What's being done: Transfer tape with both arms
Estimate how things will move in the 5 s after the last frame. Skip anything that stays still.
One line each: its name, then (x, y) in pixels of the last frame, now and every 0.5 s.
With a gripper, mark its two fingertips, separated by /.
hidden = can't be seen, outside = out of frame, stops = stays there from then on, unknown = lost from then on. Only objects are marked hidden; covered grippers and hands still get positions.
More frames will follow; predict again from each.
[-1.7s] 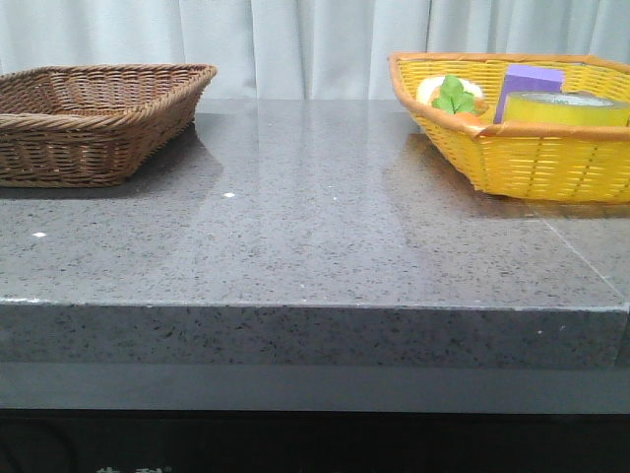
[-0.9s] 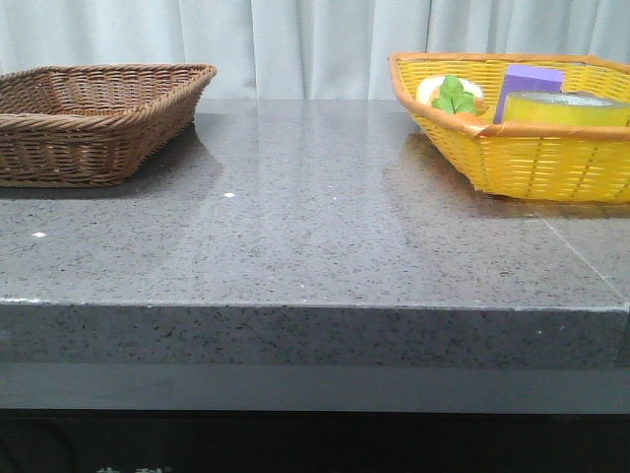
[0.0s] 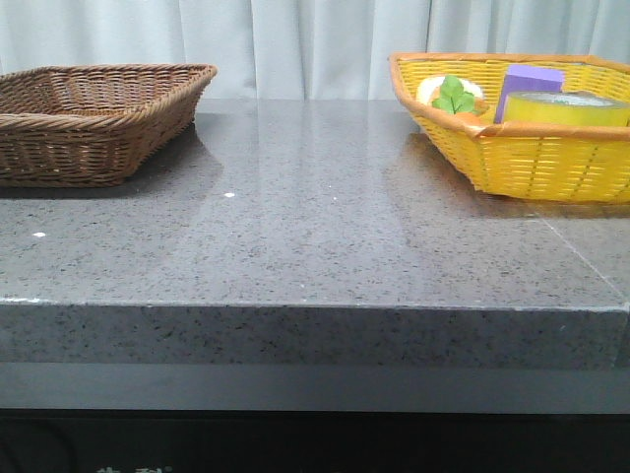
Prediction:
yellow tape roll: (568, 121) (568, 121) (568, 121) (568, 121) (568, 121) (568, 121) (568, 121) (572, 108) (579, 80) hidden hidden
robot's right gripper: outside outside outside outside outside outside (597, 99)/outside (602, 128)/(624, 130) (621, 29)/outside outside (306, 101)/(327, 97)

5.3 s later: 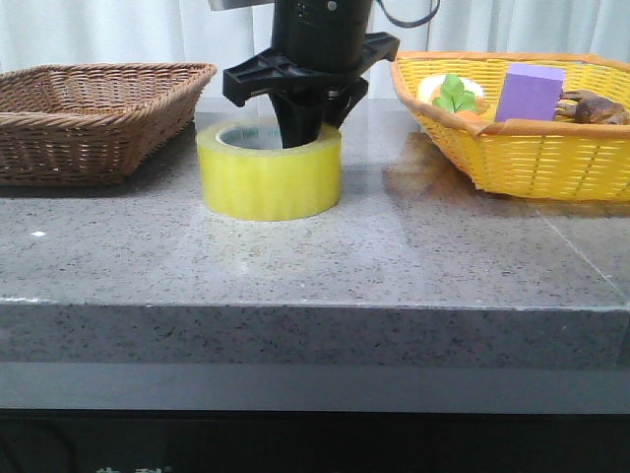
yellow tape roll: (270, 171) (270, 171) (270, 171) (270, 171) (270, 171) (270, 171) (270, 171) (270, 169) (198, 111) (125, 52) (67, 18)
robot's left gripper: outside outside outside outside outside (221, 46)/(274, 57) (289, 140)/(336, 153) (297, 174)/(316, 180) (295, 65)/(312, 70) outside (81, 11)/(98, 14)
robot's right gripper: (302, 151)/(324, 144) (308, 80)/(353, 75) outside outside outside stops

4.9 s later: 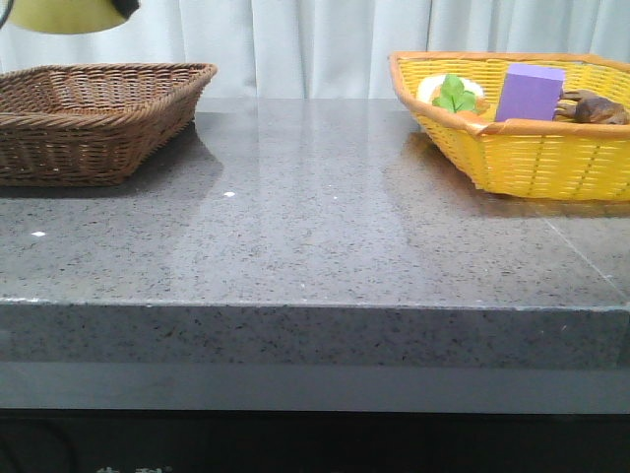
yellow tape roll: (67, 5) (65, 71) (63, 108) stops
robot's left gripper: (95, 0)/(111, 4) (85, 83)/(101, 87) (88, 101)/(119, 107) (88, 8)/(123, 9) outside outside outside outside outside outside outside

